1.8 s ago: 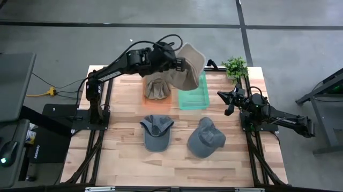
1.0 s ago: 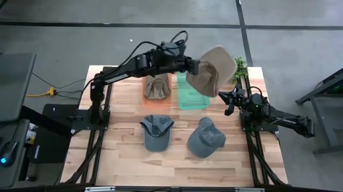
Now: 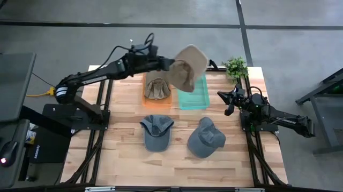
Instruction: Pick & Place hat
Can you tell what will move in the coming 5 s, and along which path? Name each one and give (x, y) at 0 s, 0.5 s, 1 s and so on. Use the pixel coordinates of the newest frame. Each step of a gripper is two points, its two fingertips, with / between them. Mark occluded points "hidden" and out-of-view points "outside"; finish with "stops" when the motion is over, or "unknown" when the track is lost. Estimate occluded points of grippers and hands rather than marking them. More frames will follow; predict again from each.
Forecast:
beige cap: (187, 68) (177, 68) (167, 69) (156, 69) (155, 75) (153, 81) (156, 82) (157, 83) stops
robot's left gripper: (175, 60)/(175, 60) (154, 56)/(154, 56) (142, 58)/(142, 58) (144, 64)/(144, 64) (142, 71)/(142, 71) (140, 76)/(140, 76) (144, 77)/(144, 77) (146, 79)/(146, 79) (147, 81)/(147, 81) stops

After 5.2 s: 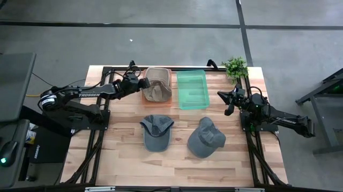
robot's left gripper: (145, 81)/(148, 80) (139, 77)/(144, 77) (138, 77)/(143, 77) (143, 89)/(147, 90) (140, 111)/(145, 110) (142, 122)/(147, 120) (138, 123)/(145, 121) (137, 125)/(147, 121) (142, 125)/(152, 121) (144, 126)/(149, 124) (146, 126)/(146, 125)

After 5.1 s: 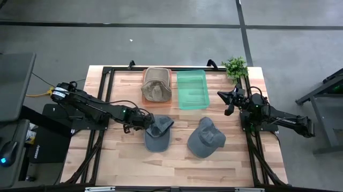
blue-gray cap: (158, 133) (158, 135) (156, 138) (154, 140) (154, 140) (156, 138) (157, 136) stops
robot's left gripper: (146, 126)/(146, 126) (151, 124)/(151, 124) (152, 127)/(152, 127) (153, 130)/(153, 130) (154, 131)/(154, 131) (155, 131)/(155, 131) (157, 126)/(157, 126) stops
robot's right gripper: (218, 93)/(218, 93) (218, 93)/(218, 93) (218, 93)/(218, 93) (218, 93)/(218, 93) (217, 94)/(217, 94) (215, 102)/(215, 102) (209, 111)/(209, 111) (192, 125)/(192, 123) (180, 129)/(181, 121) (172, 130)/(172, 121) (169, 132)/(168, 123)

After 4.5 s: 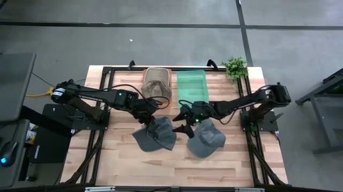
blue-gray cap: (155, 135) (156, 134) (157, 133) (160, 131) (162, 129) (161, 129) (161, 128) (162, 127) (162, 127) (162, 123) (166, 109)
robot's left gripper: (156, 125)/(156, 125) (156, 125)/(156, 125) (156, 124)/(156, 124) (161, 119)/(161, 119) (163, 119)/(163, 119) (162, 119)/(162, 119) (161, 119)/(161, 119) (161, 119)/(161, 119) (160, 116)/(164, 122) (153, 101)/(159, 107) (146, 95)/(151, 99)
robot's right gripper: (172, 130)/(172, 121) (169, 132)/(168, 123) (166, 132)/(164, 124) (166, 133)/(164, 125) (163, 131)/(161, 124) (164, 130)/(163, 127) (163, 125)/(163, 125) (162, 124)/(162, 124) (162, 125)/(162, 125) (162, 122)/(162, 122) (165, 107)/(165, 107)

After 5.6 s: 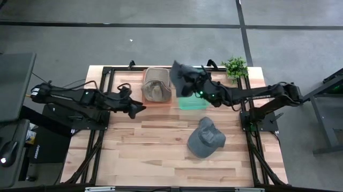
blue-gray cap: (185, 79) (188, 78) (192, 77) (193, 78) (191, 80) (190, 82) (190, 83) (190, 84) (192, 85) (195, 89) (197, 92)
robot's left gripper: (144, 104)/(147, 107) (138, 102)/(139, 104) (136, 99)/(138, 102) stops
robot's right gripper: (184, 75)/(184, 75) (191, 73)/(191, 73) (198, 74)/(198, 74) (193, 76)/(193, 76) (191, 78)/(191, 78) (190, 80)/(190, 80) (189, 80)/(190, 81) (187, 80)/(188, 83) (186, 80)/(188, 83) (191, 85)/(195, 89) (193, 96)/(198, 99)

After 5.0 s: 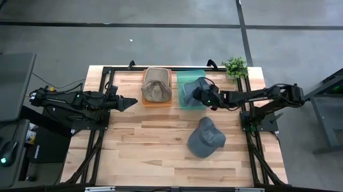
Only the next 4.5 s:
robot's right gripper: (193, 96)/(198, 99) (193, 96)/(198, 98) (200, 96)/(205, 98) (205, 100)/(210, 100) (201, 97)/(202, 97) (195, 90)/(195, 90) (194, 91)/(194, 91) (190, 91)/(190, 91) (189, 91)/(189, 91) (185, 87)/(185, 87)

